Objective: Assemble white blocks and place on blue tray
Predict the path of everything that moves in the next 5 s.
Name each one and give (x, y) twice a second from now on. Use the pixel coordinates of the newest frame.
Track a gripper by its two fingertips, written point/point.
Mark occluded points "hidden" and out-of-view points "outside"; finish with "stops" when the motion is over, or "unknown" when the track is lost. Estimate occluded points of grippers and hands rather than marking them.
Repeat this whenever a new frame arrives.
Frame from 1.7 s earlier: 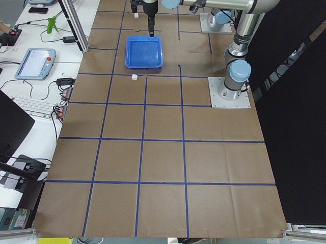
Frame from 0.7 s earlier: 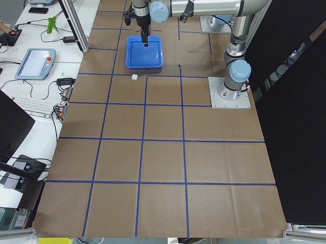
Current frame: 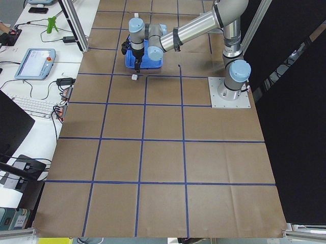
small white block: (134, 77) (134, 77) (134, 77) (134, 77) (134, 77) (135, 72) (144, 55) (146, 52) (147, 52) (147, 53) (146, 55)
robot's left gripper: (139, 71)/(141, 62) (137, 78)/(139, 69) (135, 79)/(138, 70) (135, 80)/(138, 71) (135, 78)/(136, 75) (134, 73)/(136, 70) (142, 56)/(145, 54) (145, 52)/(150, 52) (145, 54)/(149, 54) (144, 57)/(149, 57) (141, 54)/(151, 54)
robot's right gripper: outside outside outside outside (141, 3)/(131, 3) (143, 11)/(133, 10) (144, 14)/(134, 14) (144, 15)/(136, 15) (142, 15)/(137, 15) (141, 15)/(137, 15) (139, 12)/(135, 12)

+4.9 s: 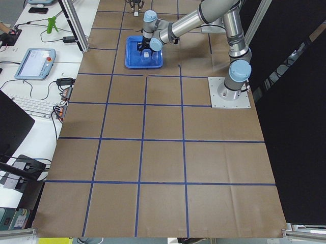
small white block: (136, 14) (137, 13) (138, 15) (139, 28) (142, 38) (144, 46) (144, 48) (145, 49) stops
robot's left gripper: (141, 55)/(151, 55) (141, 48)/(152, 48) (149, 34)/(162, 33) (154, 26)/(167, 23) (154, 30)/(160, 22) (155, 33)/(157, 24) (155, 31)/(155, 20) (156, 28)/(157, 17) (155, 29)/(156, 18) (156, 34)/(157, 23) (156, 34)/(157, 24)
robot's right gripper: (140, 13)/(136, 13) (139, 9)/(135, 9) (143, 16)/(139, 16) (144, 27)/(140, 27) (146, 39)/(141, 39) (147, 46)/(143, 46) (148, 49)/(144, 49) stops

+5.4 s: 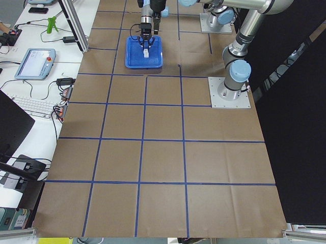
robot's right gripper: (149, 51)/(145, 51) (150, 52)/(145, 51) (150, 52)/(146, 52) (150, 52)/(146, 52) (150, 52)/(146, 52) (151, 51)/(145, 51) (152, 50)/(143, 50) (149, 43)/(139, 41) (144, 32)/(136, 27) (145, 17)/(139, 11) (151, 3)/outside

